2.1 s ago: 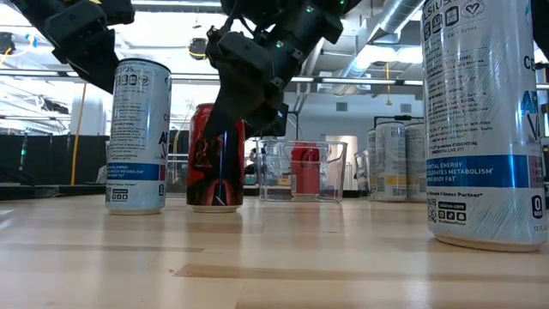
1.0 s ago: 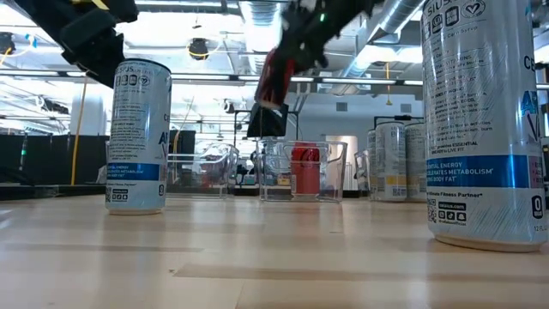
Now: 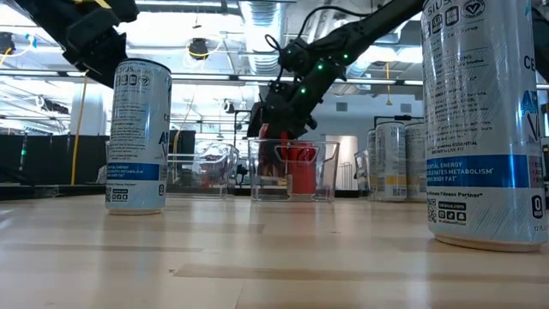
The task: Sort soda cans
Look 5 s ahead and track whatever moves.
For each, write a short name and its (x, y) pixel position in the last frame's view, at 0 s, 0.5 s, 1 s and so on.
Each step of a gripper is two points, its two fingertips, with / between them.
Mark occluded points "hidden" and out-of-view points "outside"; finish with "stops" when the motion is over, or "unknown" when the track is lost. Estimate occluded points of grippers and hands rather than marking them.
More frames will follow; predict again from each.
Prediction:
red and black soda can: (274, 154) (272, 157) (273, 165) stops
robot's left gripper: (140, 97)/(146, 94) (140, 97)/(146, 94) (140, 97)/(146, 94) (140, 97)/(146, 94) (140, 97)/(146, 94) (140, 97)/(146, 94) (140, 97)/(145, 94) (139, 98)/(145, 95) (143, 89)/(146, 88) (140, 67)/(139, 54) (136, 59)/(134, 52)
robot's right gripper: (264, 141)/(276, 145) (263, 144)/(275, 148) (259, 143)/(271, 148) (258, 140)/(272, 143) (275, 108)/(284, 115) (275, 153)/(277, 155) (272, 149)/(274, 149) (273, 150)/(275, 151) (289, 105)/(290, 106) (313, 84)/(314, 86) (341, 58)/(342, 60)

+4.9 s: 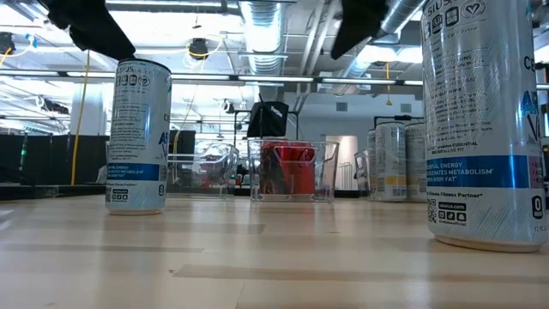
robot's left gripper: (136, 61)/(134, 51) (109, 47)/(107, 41) (5, 21)/outside (20, 40)/(19, 18) outside outside outside outside outside outside outside
robot's right gripper: (332, 57)/(333, 59) (355, 67)/(356, 70) (353, 59)/(353, 63) (338, 61)/(340, 65) (343, 99)/(345, 102) (327, 97)/(329, 100) (327, 73)/(329, 78) (328, 72)/(329, 76) (333, 71)/(333, 76) (338, 70)/(339, 74) (338, 70)/(339, 74)

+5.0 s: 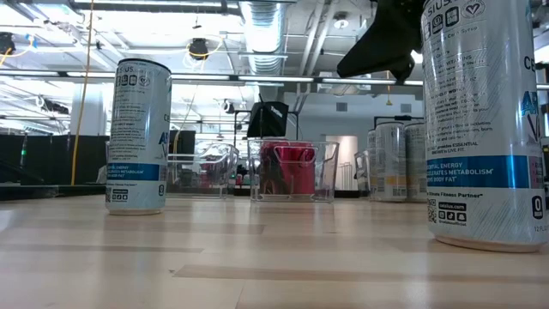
red soda can: hidden hidden hidden hidden (113, 28) (192, 53) (260, 94) (274, 116) (273, 128) (272, 139) (273, 146)
robot's left gripper: outside outside outside outside (87, 13)/outside (194, 26)/(202, 11) (249, 87)/(259, 80) (263, 107)/(269, 102) (262, 115)/(269, 111) (261, 126)/(268, 122) (263, 136)/(271, 133)
robot's right gripper: (338, 70)/(339, 74) (338, 70)/(338, 74) (337, 70)/(337, 75) (337, 70)/(338, 74) (335, 63)/(335, 68) (330, 66)/(331, 71) (357, 81)/(358, 85) (363, 81)/(364, 85) (350, 82)/(352, 85) (305, 87)/(305, 88) (290, 128)/(290, 129)

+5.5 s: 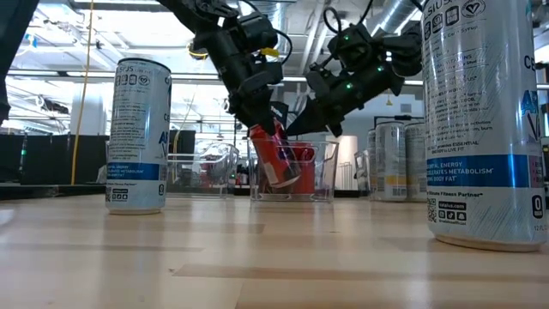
red soda can: (274, 154) (274, 158) (273, 163) stops
robot's left gripper: (265, 137)/(273, 134) (269, 135)/(277, 132) (267, 137)/(274, 133) (266, 135)/(274, 131) (250, 74)/(261, 59) (239, 14)/outside (244, 11)/outside (247, 1)/outside outside outside outside
robot's right gripper: (286, 133)/(286, 133) (289, 137)/(289, 137) (289, 138)/(289, 138) (289, 137)/(289, 138) (307, 66)/(307, 67) (425, 21)/(421, 32) outside outside outside outside outside

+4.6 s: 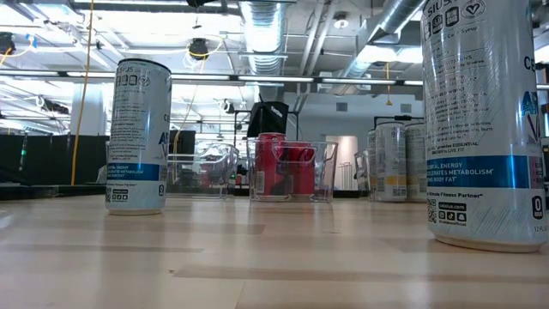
robot's left gripper: outside outside outside outside (245, 3)/outside (245, 5)/outside (243, 13)/outside (242, 22)/outside (241, 23)/outside (239, 27)/outside (237, 30)/(241, 4)
robot's right gripper: outside outside outside outside outside outside outside/(523, 42) outside/(541, 72) outside/(537, 66) outside/(537, 90) outside

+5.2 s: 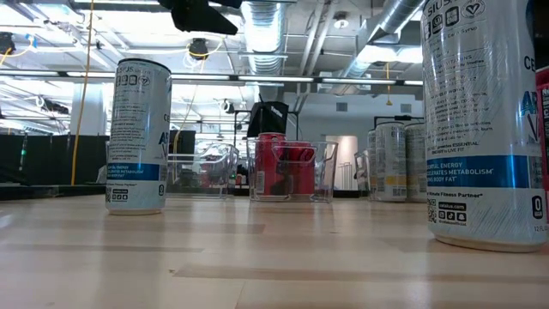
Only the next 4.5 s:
red soda can: (542, 144) (519, 107) (415, 93) (351, 93) (324, 130) (316, 152) (311, 167) stops
robot's left gripper: (237, 30)/(241, 4) (233, 46)/(236, 33) (240, 92)/(245, 92) (251, 84)/(254, 86) (249, 87)/(254, 89) (248, 89)/(253, 90) (244, 93)/(249, 95) (241, 90)/(248, 96) (231, 79)/(240, 89) (207, 70)/(212, 78)
robot's right gripper: outside outside/(544, 109) (424, 75)/(425, 90) (342, 70)/(351, 81) (325, 123)/(334, 127) (312, 142)/(321, 145) (312, 152)/(319, 153) (316, 125)/(328, 129) (339, 38)/(357, 50) outside

